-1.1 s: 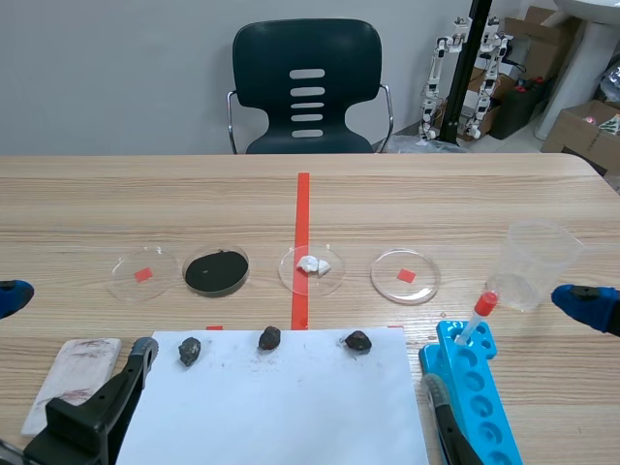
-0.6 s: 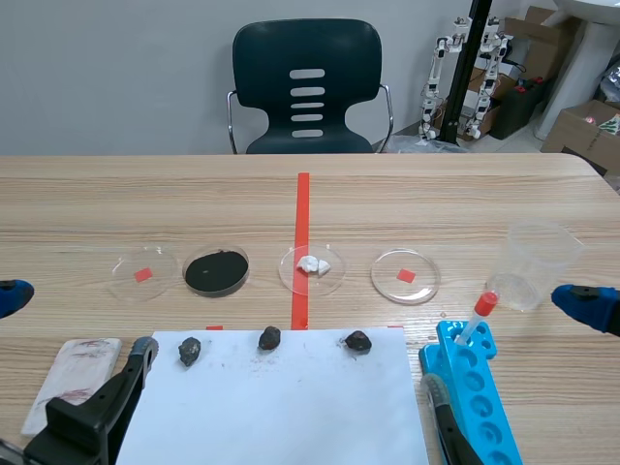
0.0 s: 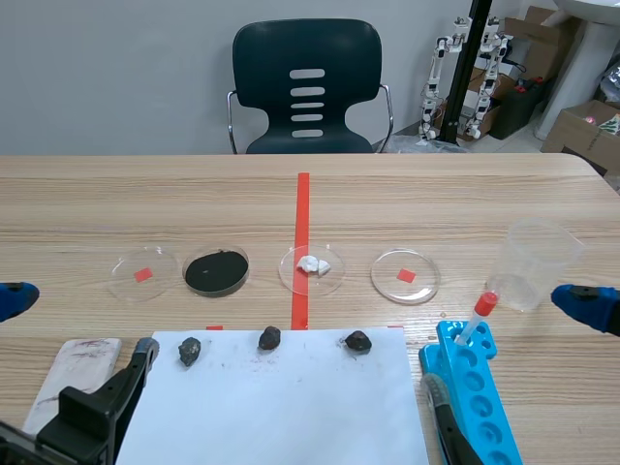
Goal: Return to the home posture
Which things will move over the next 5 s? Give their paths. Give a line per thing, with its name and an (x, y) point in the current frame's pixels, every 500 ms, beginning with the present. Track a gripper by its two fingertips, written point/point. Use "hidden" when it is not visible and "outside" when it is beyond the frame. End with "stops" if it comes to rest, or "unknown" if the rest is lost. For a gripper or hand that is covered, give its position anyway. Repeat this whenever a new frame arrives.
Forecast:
robot's left gripper: (35, 302)/(141, 347) (35, 300)/(141, 344) (45, 301)/(151, 341) (46, 298)/(152, 338) (61, 281)/(165, 320) (54, 303)/(159, 354) (52, 315)/(157, 367) stops

